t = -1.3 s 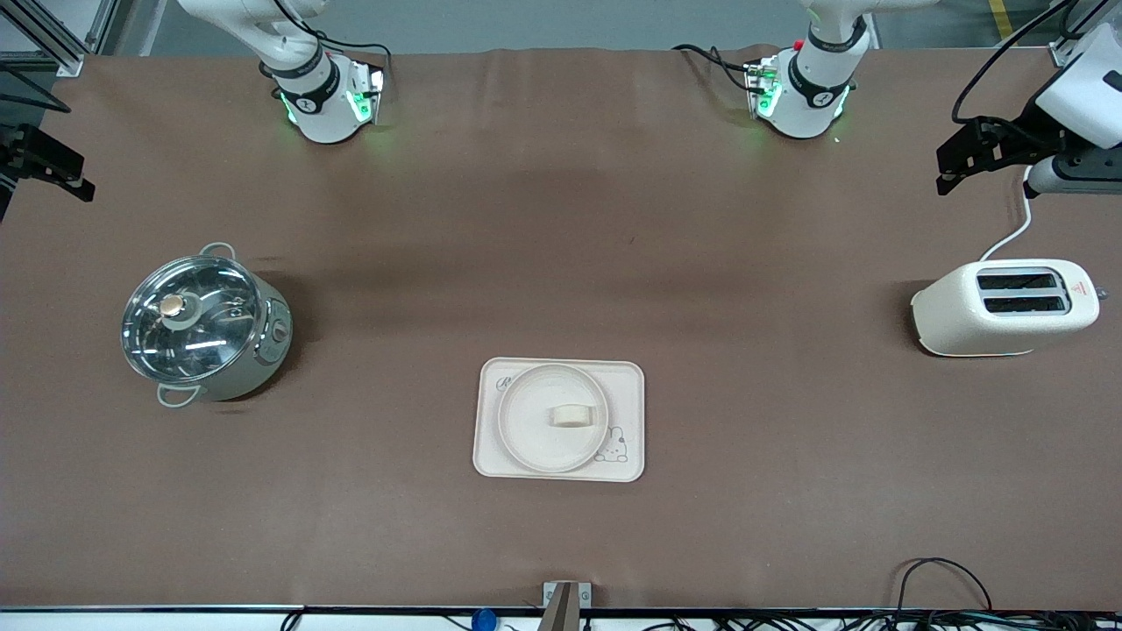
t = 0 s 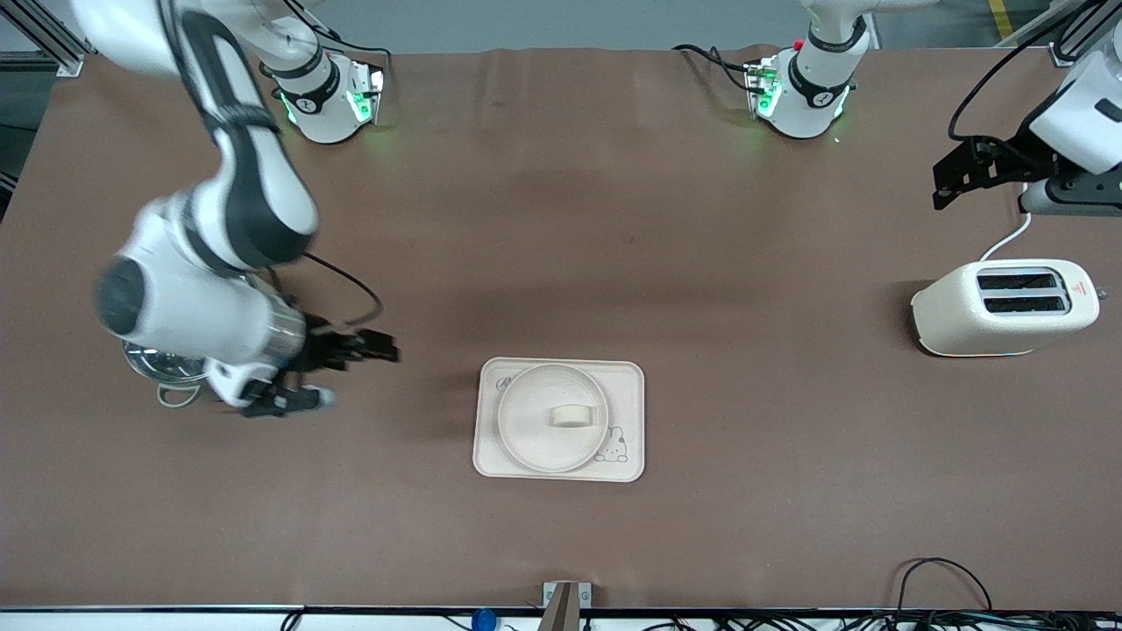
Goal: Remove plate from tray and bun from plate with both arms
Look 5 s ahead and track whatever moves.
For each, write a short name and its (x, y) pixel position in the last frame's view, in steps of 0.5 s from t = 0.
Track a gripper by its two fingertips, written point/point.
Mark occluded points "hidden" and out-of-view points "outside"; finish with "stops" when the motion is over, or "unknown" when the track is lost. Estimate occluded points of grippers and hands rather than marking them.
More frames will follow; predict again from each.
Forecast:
round cream plate: (554, 417) (554, 417) (553, 416) (554, 404) (562, 355) (571, 300) stops
small white bun: (572, 415) (572, 415) (572, 410) (573, 387) (579, 335) (587, 283) (584, 287) (584, 287) hidden hidden hidden
robot's left gripper: (939, 204)/(1017, 207) (925, 242)/(999, 246) (918, 258)/(990, 261) (913, 257)/(985, 261) (849, 247)/(918, 245) (766, 277)/(824, 265) (674, 305)/(722, 282) (595, 310)/(632, 280) (571, 312)/(602, 281) (568, 306)/(592, 281) (575, 303)/(583, 295)
robot's right gripper: (345, 364)/(394, 356) (470, 400)/(510, 397) (495, 409)/(510, 409) (496, 416)/(498, 416) (515, 356)/(517, 355) (519, 309)/(521, 308) (506, 314)/(525, 308) (437, 331)/(479, 322) (229, 314)/(280, 308) (53, 274)/(118, 275) (2, 244)/(77, 244)

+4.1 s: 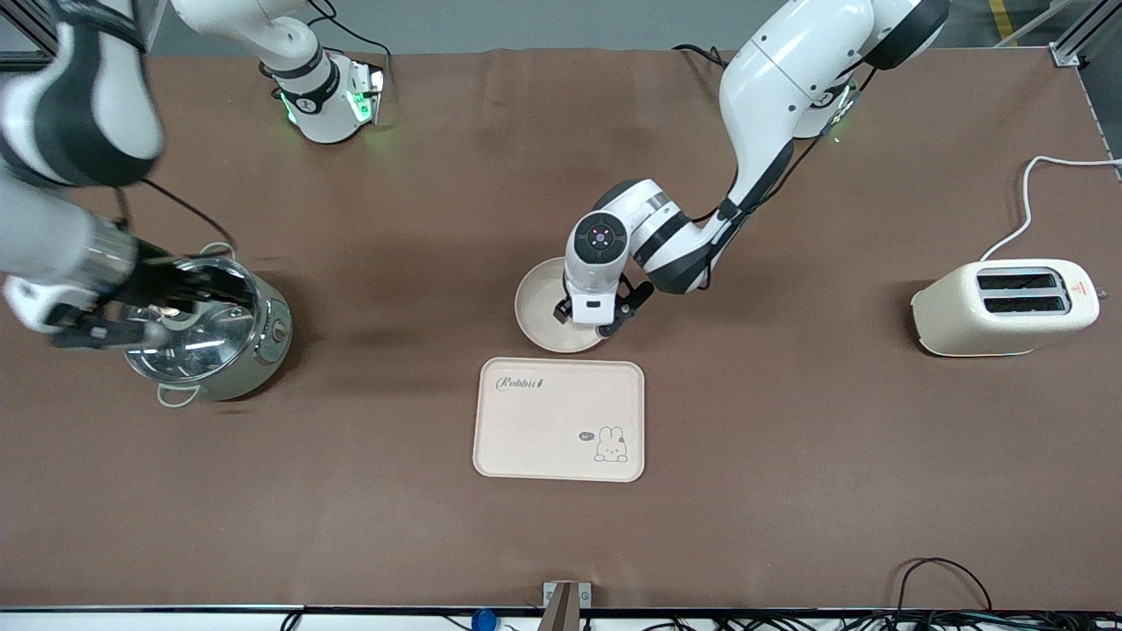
robot's left gripper: (569, 311)/(599, 280) (569, 306)/(592, 282) (577, 303)/(583, 297) (612, 332)/(616, 328) (750, 378)/(755, 372) (786, 388)/(795, 379) (778, 403)/(808, 372) (825, 419)/(875, 394) (913, 367)/(981, 356) (937, 268)/(1016, 266) (942, 208)/(1022, 210)
robot's right gripper: (192, 306)/(247, 302) (36, 266)/(102, 267) (5, 243)/(80, 244) (26, 240)/(101, 238) (35, 238)/(110, 234) (31, 231)/(107, 228) (26, 227)/(103, 223) (30, 226)/(107, 222) stops

